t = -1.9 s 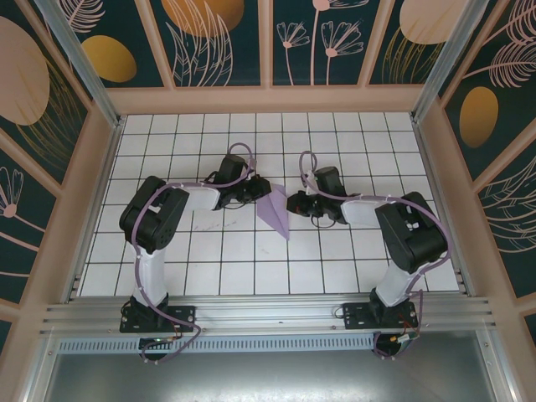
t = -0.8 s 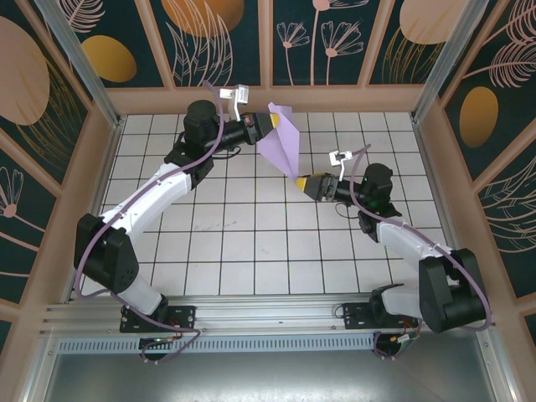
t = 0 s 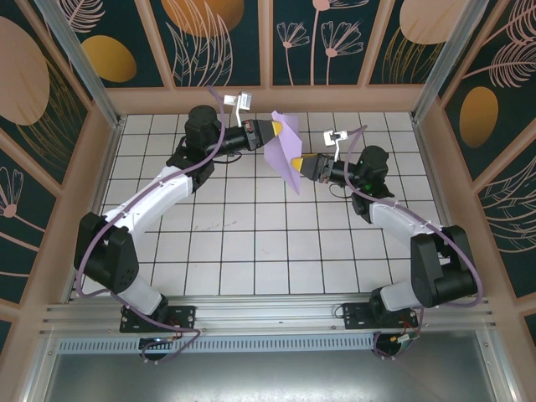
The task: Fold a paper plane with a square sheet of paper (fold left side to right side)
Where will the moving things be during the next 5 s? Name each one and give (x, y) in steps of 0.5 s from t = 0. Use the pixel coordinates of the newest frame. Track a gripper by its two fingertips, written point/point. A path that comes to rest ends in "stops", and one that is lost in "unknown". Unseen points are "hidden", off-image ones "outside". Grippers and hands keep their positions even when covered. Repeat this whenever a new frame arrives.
purple folded paper: (284, 151) (288, 147) (293, 165) (290, 197) (288, 209) (288, 210) (288, 209) (286, 209) (284, 210) stops
robot's left gripper: (279, 126)/(280, 126) (270, 132)/(279, 131) (212, 141)/(230, 140) (187, 151)/(207, 148) (194, 154)/(214, 149) (219, 168)/(237, 162) (256, 197)/(269, 190) (274, 194)/(279, 191) (275, 192)/(275, 192) stops
robot's right gripper: (292, 161)/(294, 159) (296, 161)/(296, 161) (291, 164)/(292, 164) (289, 207)/(290, 206) (278, 220)/(286, 213) (289, 199)/(311, 196) (313, 189)/(336, 197) (315, 190)/(335, 198) (316, 187)/(335, 195) (303, 188)/(316, 193) (290, 193)/(299, 196)

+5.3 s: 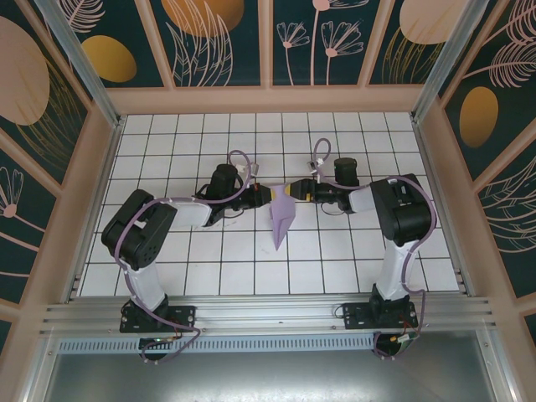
purple folded paper: (282, 213) (283, 215) (280, 217) (275, 218) (271, 217) (270, 218) (270, 219) (271, 217) (275, 214) (278, 211) (282, 210)
robot's left gripper: (273, 195)/(274, 195) (272, 196)/(272, 196) (267, 199)/(272, 199) (252, 182)/(265, 184) (268, 236)/(285, 245) (264, 230)/(280, 240) (266, 233)/(274, 237) (271, 236)/(272, 237) (276, 226)/(277, 227) (279, 224)/(280, 224) (287, 222)/(287, 222)
robot's right gripper: (285, 190)/(294, 192) (287, 192)/(292, 194) (291, 196)/(291, 196) (288, 197)/(288, 197) (286, 196)/(287, 196) (285, 199)/(285, 199) (284, 199)/(284, 199) (283, 196)/(288, 198) (307, 175)/(327, 180) (312, 193)/(335, 200) (302, 205)/(323, 212)

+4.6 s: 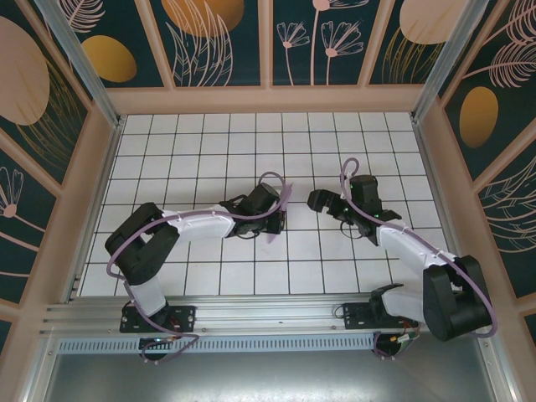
purple folded paper: (279, 210) (282, 210) (281, 209) (279, 207) (278, 206) (279, 207) (279, 207) (278, 207) (282, 205) (286, 203) (289, 202)
robot's left gripper: (281, 223)/(282, 223) (285, 222)/(286, 222) (283, 220)/(284, 220) (284, 216)/(285, 216) (278, 216)/(279, 216) (278, 218)/(278, 218) (278, 218)/(278, 218) (276, 217)/(276, 217) (278, 217)/(279, 217) (282, 212)/(283, 212) (287, 212)/(288, 211)
robot's right gripper: (311, 198)/(333, 206) (299, 207)/(319, 213) (294, 209)/(310, 216) (290, 199)/(302, 207) (279, 184)/(294, 194) (273, 182)/(288, 193) (270, 183)/(287, 193) (270, 184)/(287, 193) (286, 182)/(303, 190) (288, 204)/(299, 210) (291, 204)/(300, 211)

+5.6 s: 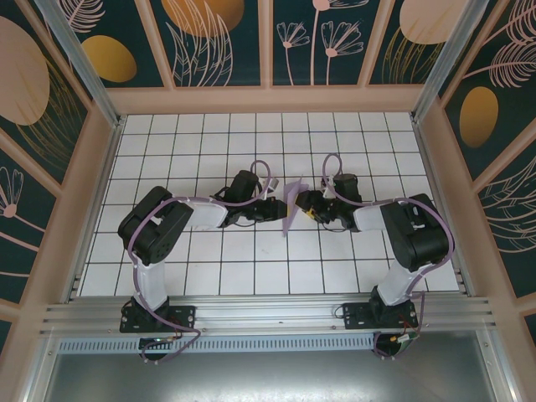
purple folded paper: (292, 203) (291, 202) (291, 202) (295, 200) (296, 203) (285, 205) (288, 204) (290, 204) (291, 209) (292, 217) (292, 218)
robot's left gripper: (286, 214)/(290, 213) (287, 201)/(296, 200) (277, 198)/(288, 199) (273, 195)/(284, 196) (272, 195)/(283, 196) (269, 201)/(280, 202) (271, 218)/(286, 224) (265, 213)/(282, 221) (255, 201)/(272, 201) (273, 204)/(284, 201) (279, 208)/(286, 206)
robot's right gripper: (295, 202)/(303, 209) (295, 201)/(302, 208) (298, 202)/(306, 209) (301, 195)/(309, 203) (304, 196)/(309, 201) (291, 204)/(291, 205) (289, 196)/(293, 200) (290, 184)/(295, 188) (296, 196)/(297, 197) (295, 200)/(296, 201) (294, 200)/(297, 203)

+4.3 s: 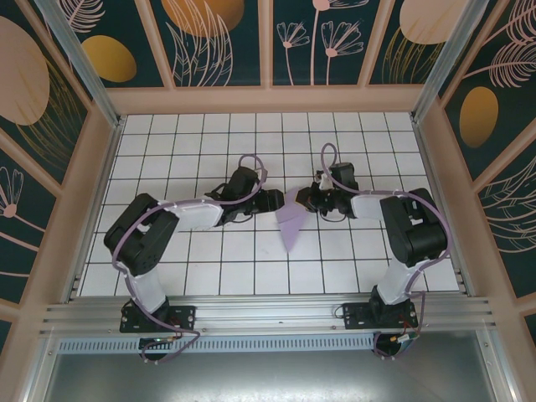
robot's left gripper: (269, 201)/(282, 199) (279, 205)/(287, 203) (279, 208)/(286, 206) (277, 207)/(286, 206) (268, 190)/(282, 193) (280, 230)/(297, 240) (280, 230)/(295, 239) (282, 234)/(291, 239) (284, 236)/(288, 238) (285, 233)/(287, 234) (290, 228)/(290, 228)
robot's right gripper: (294, 199)/(295, 200) (294, 200)/(296, 201) (294, 194)/(298, 198) (294, 198)/(294, 198) (298, 200)/(298, 200) (295, 199)/(295, 199) (294, 199)/(294, 200) (294, 201)/(294, 201) (293, 198)/(295, 200) (311, 171)/(328, 181) (314, 208)/(331, 220)

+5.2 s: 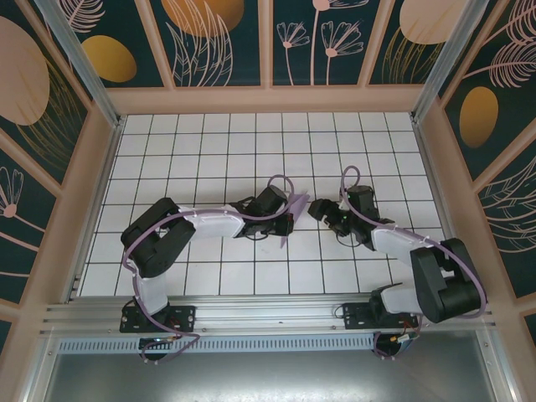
robot's right gripper: (310, 209)/(324, 220) (302, 210)/(313, 220) (301, 209)/(311, 217) (301, 210)/(310, 217) (301, 211)/(310, 218) (301, 211)/(310, 218) (301, 208)/(310, 214) (306, 199)/(313, 203) (297, 206)/(302, 209) (297, 206)/(302, 209) (302, 210)/(305, 212)

